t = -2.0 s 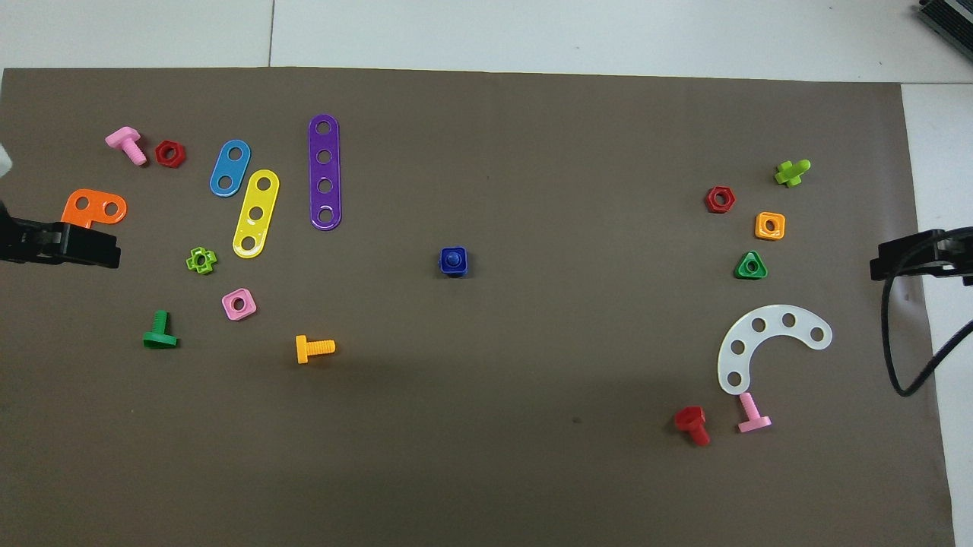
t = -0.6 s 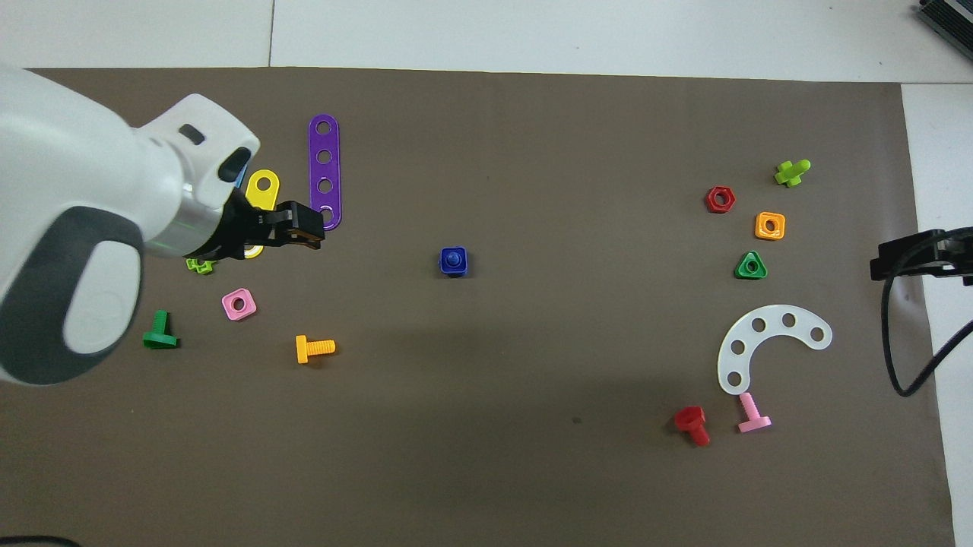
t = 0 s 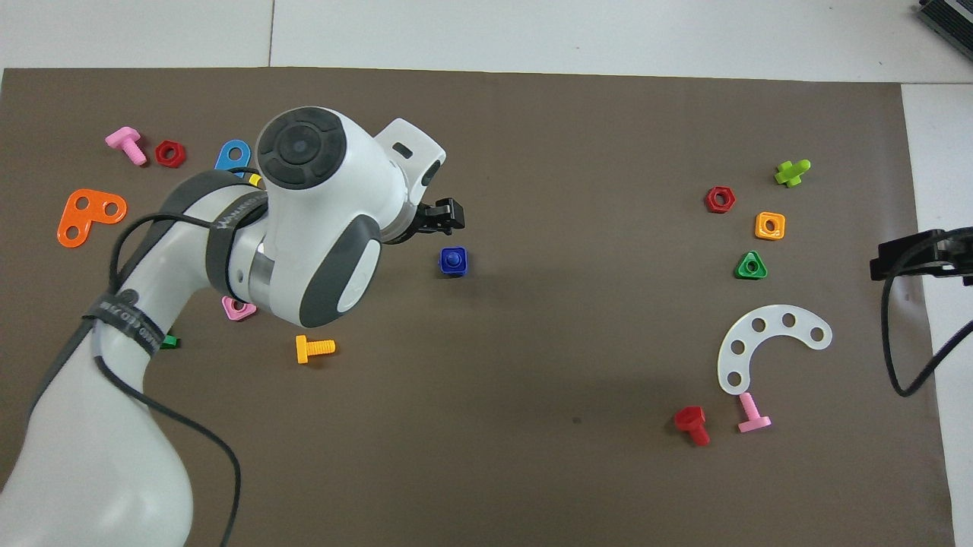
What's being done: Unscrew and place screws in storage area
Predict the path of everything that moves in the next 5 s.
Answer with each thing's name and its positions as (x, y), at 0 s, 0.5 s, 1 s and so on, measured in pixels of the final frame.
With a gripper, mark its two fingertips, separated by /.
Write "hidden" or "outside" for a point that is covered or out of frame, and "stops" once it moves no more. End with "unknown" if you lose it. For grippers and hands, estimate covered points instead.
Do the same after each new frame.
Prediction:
blue square nut: (453, 261) (453, 261) hidden hidden hidden hidden hidden (388, 216) (349, 240) (312, 270) (317, 277)
robot's left gripper: (445, 224)/(387, 232) (472, 232)/(422, 235) (480, 252)/(434, 252) (476, 257)/(435, 256) (471, 258)/(439, 256) (468, 257)/(442, 256) (467, 254)/(440, 253) (455, 228)/(426, 231) (340, 235)/(311, 237) (326, 271)/(300, 272) (334, 268)/(284, 269)
robot's right gripper: (966, 274)/(879, 270) (966, 274)/(879, 270) (966, 274)/(879, 270) (966, 274)/(879, 270) (966, 274)/(879, 270) (966, 274)/(879, 270) (966, 274)/(879, 270) (966, 274)/(879, 270) (966, 274)/(879, 270) (926, 264)/(840, 264) (713, 241)/(640, 236)

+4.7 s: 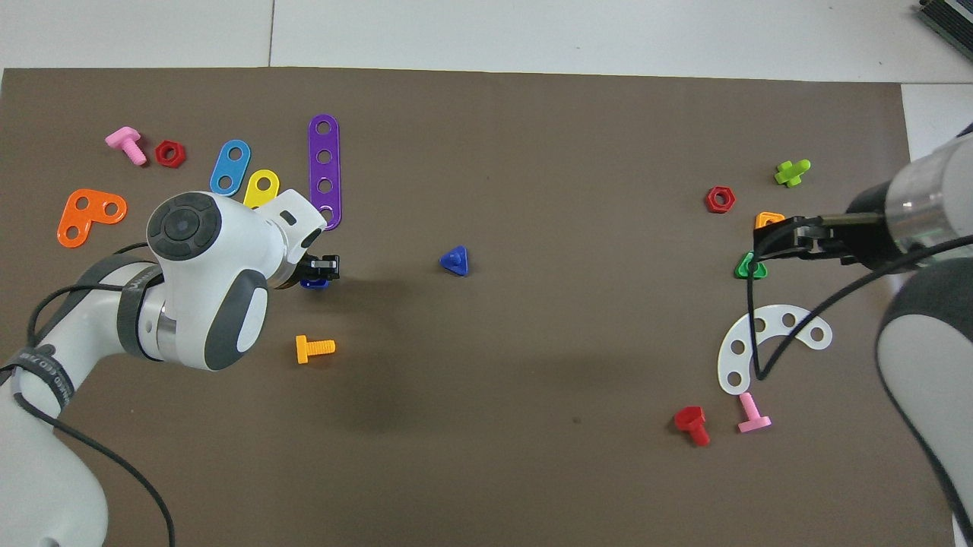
blue triangle-head screw: (455, 261) (455, 261) hidden hidden hidden hidden hidden (697, 244) (695, 250) (692, 255) (690, 258)
robot's left gripper: (327, 270)/(296, 271) (329, 256)/(274, 258) (203, 252)/(143, 252) (133, 240)/(59, 241) (100, 239)/(17, 240) stops
robot's right gripper: (843, 254)/(762, 253) (591, 237)/(527, 228) (492, 254)/(439, 250) (471, 258)/(435, 258) (466, 260)/(447, 261) (467, 248)/(456, 249) (650, 198)/(637, 198) (712, 242)/(701, 243) (703, 255)/(693, 256) (710, 251)/(688, 253) (795, 204)/(734, 205)

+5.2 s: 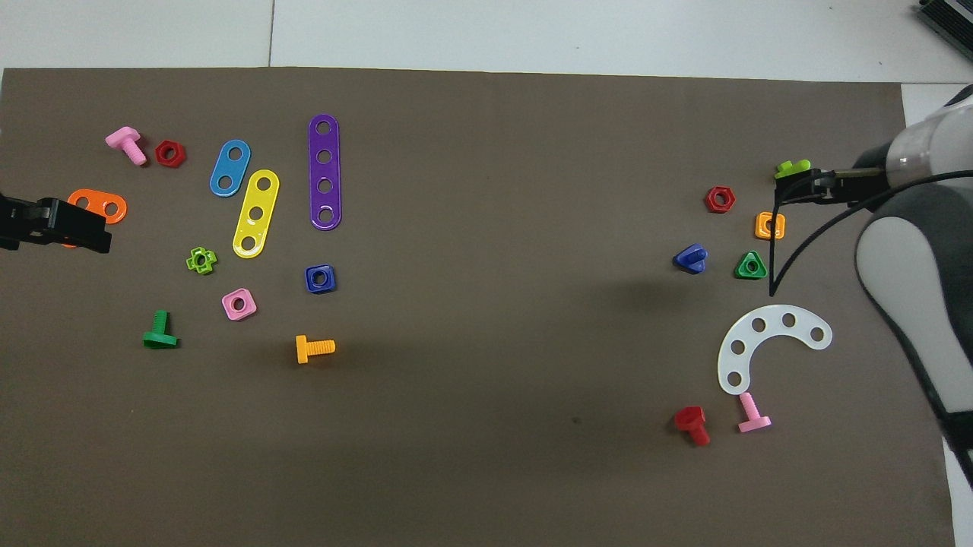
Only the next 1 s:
robot's right gripper: (851, 198)/(783, 197) (968, 253)/(881, 252) (960, 273)/(878, 276)

